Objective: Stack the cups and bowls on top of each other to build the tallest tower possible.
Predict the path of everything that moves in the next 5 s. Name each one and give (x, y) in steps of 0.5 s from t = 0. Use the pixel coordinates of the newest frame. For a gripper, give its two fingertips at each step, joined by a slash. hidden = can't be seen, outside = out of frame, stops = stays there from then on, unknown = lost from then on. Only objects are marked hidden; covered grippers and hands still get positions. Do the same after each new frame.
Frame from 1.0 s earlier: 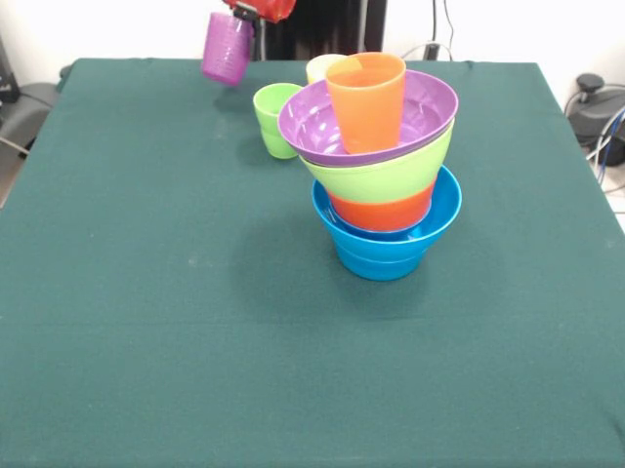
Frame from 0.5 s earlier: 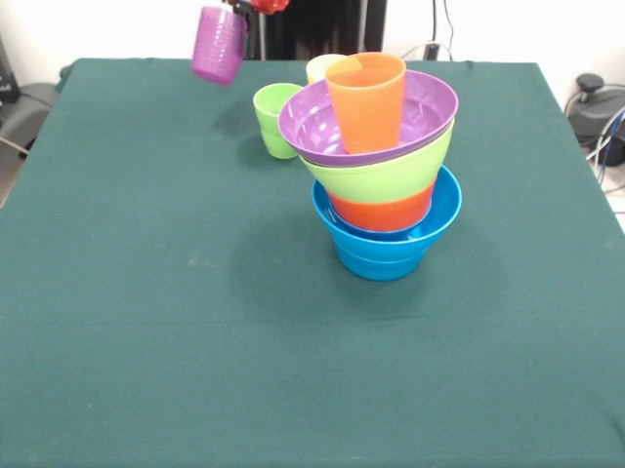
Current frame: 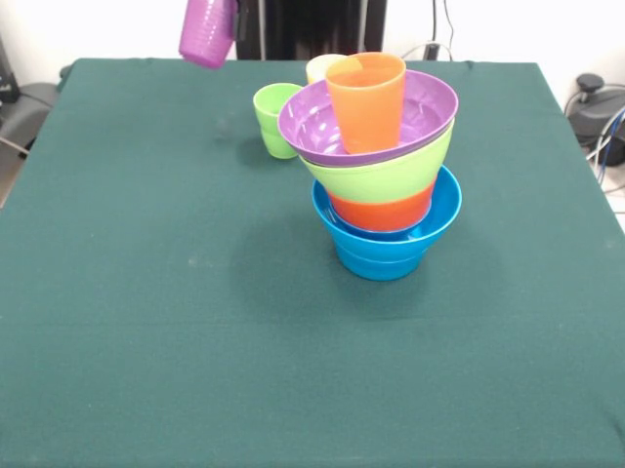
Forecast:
purple cup: (208, 29) (211, 13) (229, 1) (241, 0) hidden hidden hidden hidden hidden hidden hidden
gripper: (234, 35)/(234, 35) (240, 15)/(240, 15) outside outside outside outside outside outside outside outside outside

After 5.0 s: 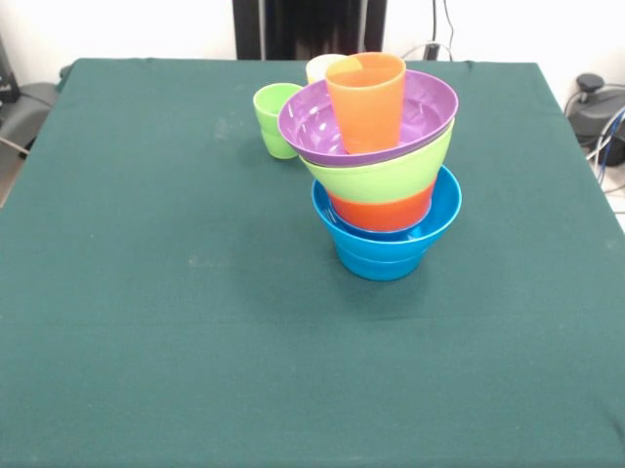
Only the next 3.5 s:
purple cup: hidden hidden hidden (216, 0) (194, 24) (186, 65) (192, 90) (198, 125)
gripper: outside outside outside outside (225, 32)/(225, 32) (218, 74)/(218, 74) (223, 101)/(223, 101) (227, 129)/(227, 129)

